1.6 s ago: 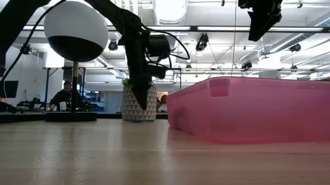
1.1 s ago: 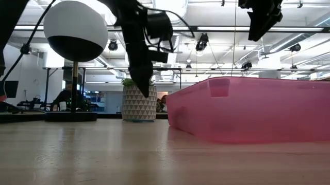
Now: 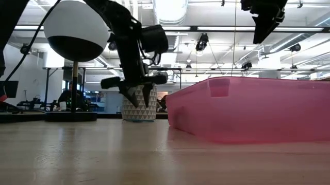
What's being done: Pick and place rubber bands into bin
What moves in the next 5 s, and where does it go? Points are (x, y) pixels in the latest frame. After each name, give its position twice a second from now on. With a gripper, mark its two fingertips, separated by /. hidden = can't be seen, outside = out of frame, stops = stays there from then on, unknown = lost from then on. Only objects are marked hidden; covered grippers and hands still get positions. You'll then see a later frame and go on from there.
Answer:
blue rubber band: (138, 121) (134, 122) (129, 123) (127, 123) (130, 124) (132, 120) (140, 98) (148, 76) (153, 63) hidden hidden
robot's left gripper: (139, 106)/(147, 105) (135, 120)/(141, 120) (132, 124)/(138, 124) (118, 110)/(125, 109) (141, 97)/(141, 98) (128, 115)/(125, 116) (123, 132)/(119, 133) (120, 127)/(120, 127) (185, 31)/(185, 31) (202, 51)/(202, 47) (172, 85)/(172, 84)
robot's right gripper: (255, 45)/(258, 44) (258, 48)/(261, 47) (258, 46)/(262, 46) (258, 46)/(261, 45) (258, 47)/(261, 46) (259, 47)/(261, 46) (260, 51)/(264, 49) (261, 51)/(264, 50) (261, 51)/(264, 50) (263, 52)/(265, 51) (258, 55)/(258, 54)

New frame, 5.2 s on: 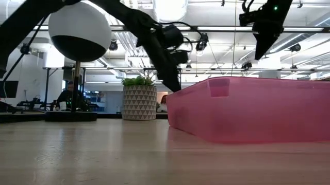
robot's left gripper: (178, 94)/(179, 94) (181, 95)/(185, 95) (183, 92)/(188, 93) (159, 66)/(166, 67) (107, 73)/(116, 73) (71, 82)/(76, 83) (66, 77)/(71, 77) (64, 74)/(69, 74) (67, 72)/(72, 73) (71, 71)/(76, 72) (72, 71)/(75, 72)
robot's right gripper: (257, 60)/(258, 59) (257, 60)/(260, 60) (269, 61)/(271, 60) (219, 59)/(227, 66) (188, 90)/(197, 95) (175, 104)/(185, 111) (172, 113)/(183, 120) (182, 120)/(184, 121) (187, 71)/(187, 71) (210, 65)/(218, 69) (189, 86)/(185, 85)

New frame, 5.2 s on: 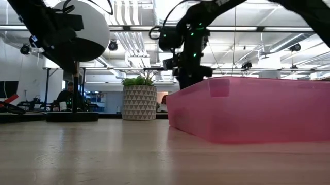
robot's left gripper: (72, 71)/(76, 72) (74, 71)/(78, 72) (74, 71)/(78, 72) (75, 71)/(79, 72) (79, 71)/(82, 72) (79, 71)/(83, 72) (79, 71)/(83, 72) (80, 71)/(83, 72) (80, 72)/(81, 73) stops
robot's right gripper: (190, 100)/(184, 98) (180, 115)/(176, 113) (188, 123)/(184, 121) (183, 115)/(183, 115) (193, 58)/(193, 59) (213, 72)/(210, 79) (195, 96)/(193, 100) (262, 105)/(255, 111) (323, 95)/(315, 101) (199, 58)/(199, 61) (198, 103)/(203, 103)

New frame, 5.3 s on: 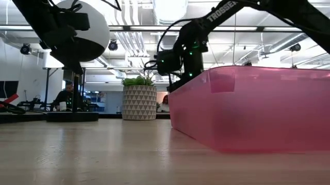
yellow rubber band: hidden hidden hidden (157, 61) (200, 45) (179, 110) stops
robot's left gripper: (80, 72)/(82, 73) (81, 72)/(84, 72) (82, 72)/(85, 72) (82, 71)/(85, 72) (83, 71)/(86, 71) (103, 26)/(104, 19) (93, 16)/(94, 5) outside (77, 4)/outside (74, 33)/(64, 21) (76, 58)/(66, 48)
robot's right gripper: (197, 123)/(203, 120) (189, 123)/(195, 122) (180, 126)/(181, 126) (145, 47)/(145, 47) (207, 48)/(208, 50) (213, 30)/(213, 38) (254, 38)/(256, 42) (267, 13)/(262, 23) (283, 16)/(277, 27) (278, 21)/(272, 33) (259, 38)/(258, 49)

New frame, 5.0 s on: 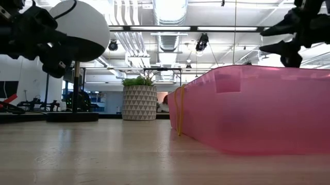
robot's left gripper: (76, 58)/(66, 48) (75, 73)/(65, 65) (71, 91)/(62, 85) (64, 113)/(55, 110) (57, 131)/(47, 130) (59, 130)/(49, 129) (69, 117)/(60, 114) stops
robot's right gripper: (259, 38)/(258, 49) (267, 38)/(258, 45) (267, 45)/(258, 51) stops

